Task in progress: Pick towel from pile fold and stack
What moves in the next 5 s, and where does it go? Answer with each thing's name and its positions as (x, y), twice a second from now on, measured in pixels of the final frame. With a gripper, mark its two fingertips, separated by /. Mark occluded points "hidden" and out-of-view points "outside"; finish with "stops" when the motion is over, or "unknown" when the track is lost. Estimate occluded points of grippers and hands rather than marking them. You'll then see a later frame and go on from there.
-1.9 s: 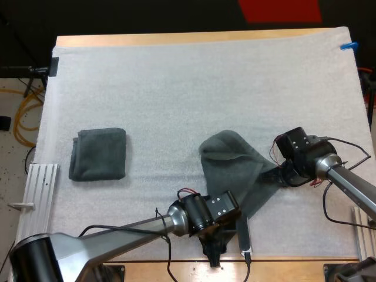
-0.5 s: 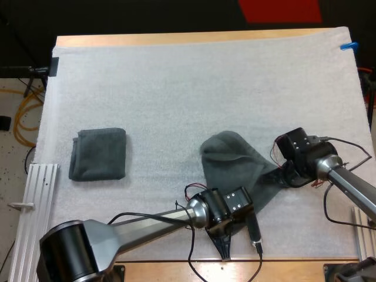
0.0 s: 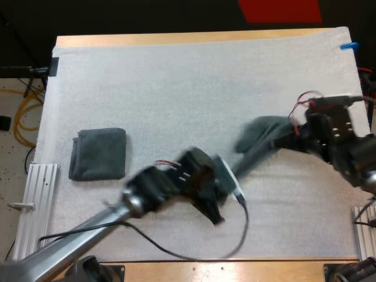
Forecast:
dark grey towel: (251, 151) (242, 157) (240, 152) (240, 177) (233, 190) (223, 163) (223, 153) (222, 150) stops
robot's left gripper: (225, 195)/(225, 195) (208, 152)/(209, 152) (213, 143)/(213, 143) (194, 175)/(194, 175) (188, 167)/(188, 167) (183, 136)/(184, 136) (182, 125)/(184, 124) (177, 108)/(190, 109) (154, 120)/(172, 127) (138, 161)/(160, 172) (133, 174)/(156, 185)
robot's right gripper: (298, 128)/(299, 128) (282, 138)/(283, 137) (282, 149)/(283, 148) (288, 180)/(289, 180) (264, 168)/(265, 167) (259, 126)/(260, 126) (259, 110)/(261, 110) (245, 103)/(270, 94) (267, 109)/(294, 98) (289, 146)/(319, 136) (276, 173)/(301, 172)

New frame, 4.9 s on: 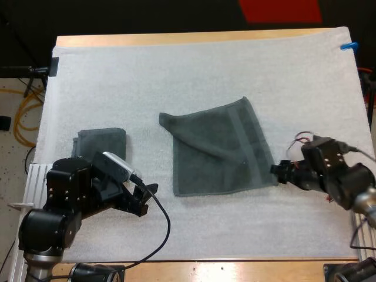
dark grey towel: (221, 150) (221, 150) (221, 150) (221, 150) (221, 150) (221, 150) (221, 150) (221, 150) (219, 149) (218, 148) (213, 153)
robot's left gripper: (133, 174)/(156, 184) (133, 178)/(155, 189) (133, 178)/(155, 189) (135, 177)/(157, 187) (155, 186)/(174, 183) (166, 185)/(182, 175) (180, 189)/(196, 178) (188, 188)/(204, 177) (195, 185)/(202, 180) (189, 189)/(189, 189) (176, 209)/(176, 209)
robot's right gripper: (279, 172)/(305, 170) (273, 169)/(295, 175) (262, 174)/(278, 181) (273, 178)/(274, 178) (274, 179)/(274, 179) (274, 179)/(274, 179) (274, 179)/(274, 179) (274, 179)/(274, 179) (274, 179)/(274, 179) (272, 172)/(272, 172) (266, 197)/(266, 197)

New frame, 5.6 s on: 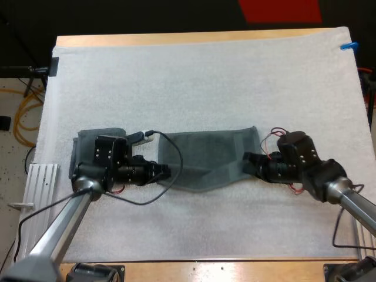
robot's left gripper: (172, 170)/(172, 170) (175, 159)/(175, 159) (175, 154)/(175, 154) (171, 150)/(181, 147) (172, 126)/(182, 126) (143, 127)/(163, 137) (126, 169)/(149, 180) stops
robot's right gripper: (248, 166)/(249, 166) (257, 154)/(257, 154) (260, 152)/(260, 152) (240, 135)/(264, 136) (241, 118)/(270, 107) (262, 127)/(294, 115) (279, 145)/(314, 132) (282, 143)/(312, 140) (275, 141)/(298, 141) (261, 147)/(280, 149) (242, 153)/(259, 154)

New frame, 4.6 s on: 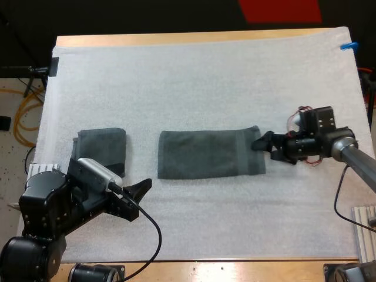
dark grey towel: (211, 153) (211, 154) (210, 155) (233, 152) (247, 149) (231, 150) stops
robot's left gripper: (124, 170)/(148, 181) (124, 169)/(148, 180) (124, 169)/(148, 180) (124, 169)/(148, 180) (124, 169)/(148, 180) (124, 169)/(148, 180) (124, 169)/(148, 180) (124, 169)/(148, 180) (127, 170)/(150, 182) (145, 154)/(166, 164) (193, 145)/(217, 144)
robot's right gripper: (256, 149)/(275, 151) (241, 153)/(258, 155) (251, 160)/(252, 160) (292, 151)/(293, 151) (268, 145)/(268, 145) (228, 152)/(229, 152) (205, 148)/(219, 146) (206, 147)/(221, 145) (232, 141)/(251, 129) (281, 157)/(306, 139) (288, 171)/(314, 153)

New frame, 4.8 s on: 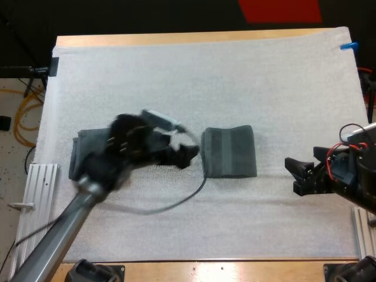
dark grey towel: (229, 152) (229, 152) (230, 152) (231, 152) (207, 152) (109, 144) (99, 147) (97, 148) stops
robot's left gripper: (176, 141)/(201, 146) (203, 159)/(224, 153) (213, 165)/(232, 157) (221, 167)/(232, 163) (197, 158)/(199, 158) (116, 144)/(117, 144) (90, 147)/(92, 147) (67, 150)/(86, 151) (81, 144)/(100, 144) (92, 162)/(110, 161) (91, 122)/(109, 120)
robot's right gripper: (286, 164)/(312, 146) (289, 174)/(315, 157) (290, 173)/(316, 156) (290, 173)/(317, 156) (290, 173)/(317, 156) (290, 170)/(316, 153) (289, 169)/(315, 153) (289, 169)/(315, 153) (289, 169)/(315, 153) (274, 174)/(295, 154) (274, 174)/(295, 154)

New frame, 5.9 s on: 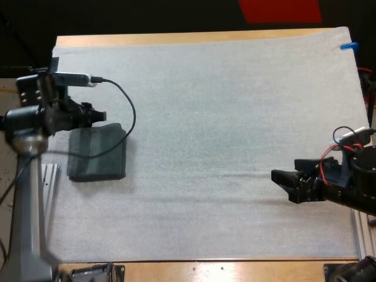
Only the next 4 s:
robot's left gripper: (75, 107)/(95, 105) (53, 119)/(78, 118) (63, 132)/(90, 137) (41, 180)/(71, 182) (41, 238)/(69, 237) (50, 234)/(77, 233) (75, 206)/(99, 209) (87, 206)/(110, 209) (87, 206)/(110, 209)
robot's right gripper: (272, 176)/(294, 158) (288, 156)/(314, 144) (329, 153)/(360, 144) (355, 181)/outside (359, 211)/outside (356, 201)/outside (366, 194)/outside (352, 198)/outside (352, 198)/outside

